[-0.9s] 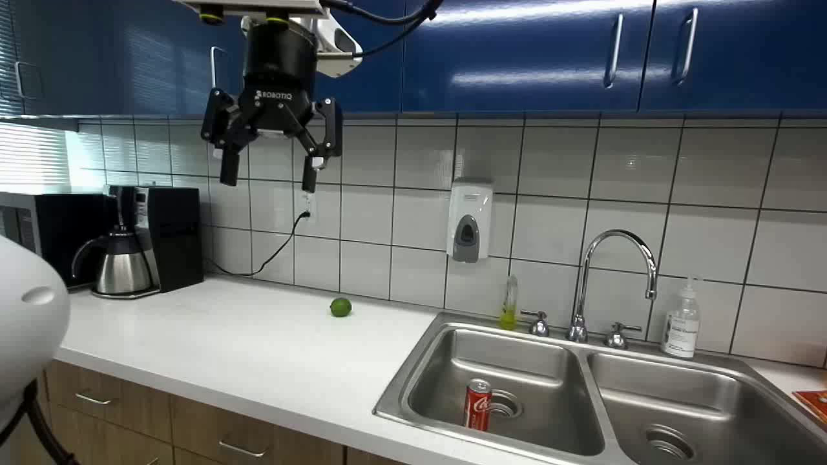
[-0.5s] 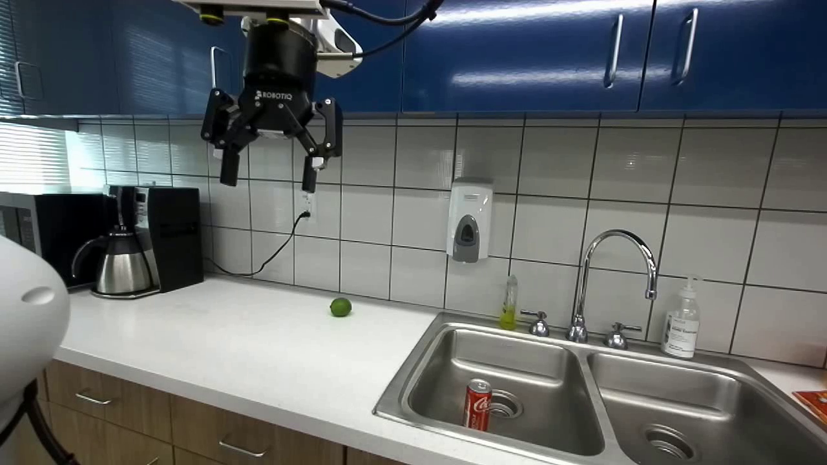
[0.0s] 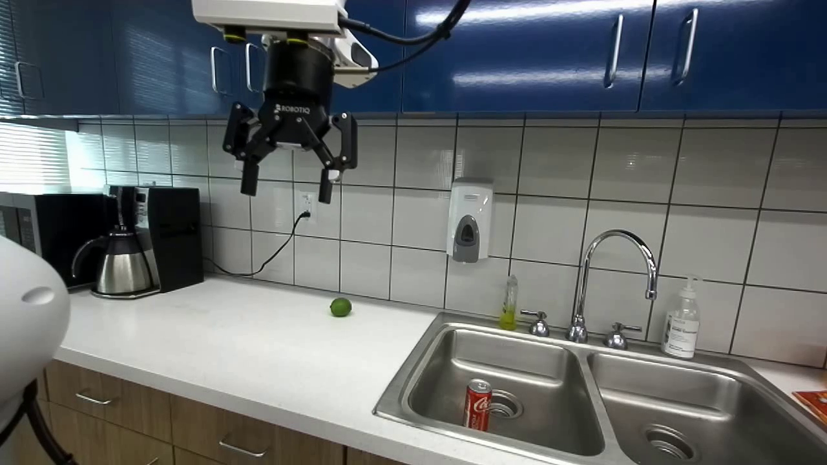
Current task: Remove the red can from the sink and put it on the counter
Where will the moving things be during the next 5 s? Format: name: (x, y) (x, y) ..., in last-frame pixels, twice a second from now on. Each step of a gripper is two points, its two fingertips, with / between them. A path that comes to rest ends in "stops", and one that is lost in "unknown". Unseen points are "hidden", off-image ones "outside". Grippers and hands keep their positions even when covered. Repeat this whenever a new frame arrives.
gripper: (326, 203)/(254, 195) (406, 261)/(346, 251) (466, 314)/(412, 302) (478, 347)/(432, 335) (492, 370)/(449, 358) (503, 393)/(461, 381) (499, 401)/(460, 389) (496, 404)/(459, 393) (498, 409)/(461, 397) (500, 409)/(464, 398) (493, 409)/(468, 401)

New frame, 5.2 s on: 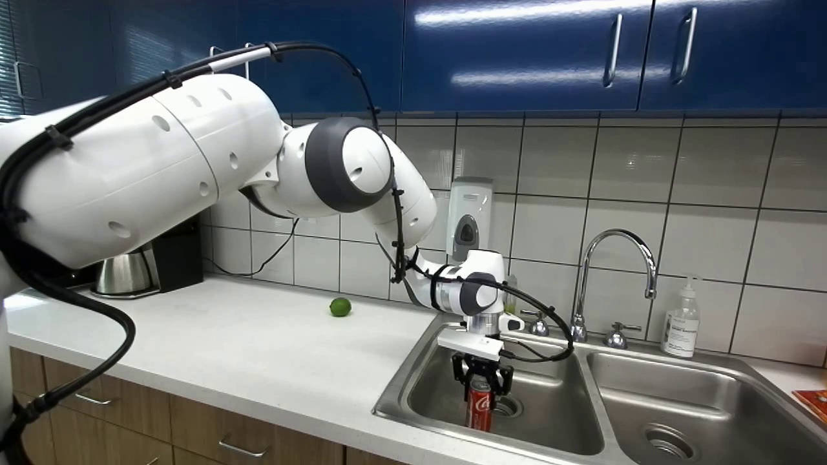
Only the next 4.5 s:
red Coca-Cola can: (481, 404) (481, 391) (479, 354) (462, 335) (418, 330) (386, 335) (369, 344) (353, 353) stops
gripper: (492, 408)/(468, 401) (493, 398)/(469, 391) (494, 356)/(470, 350) (481, 334)/(455, 329) (438, 330)/(410, 326) (377, 329)/(349, 327) (360, 337)/(333, 336) (361, 354)/(334, 353) (366, 354)/(331, 352) (372, 334)/(332, 333)

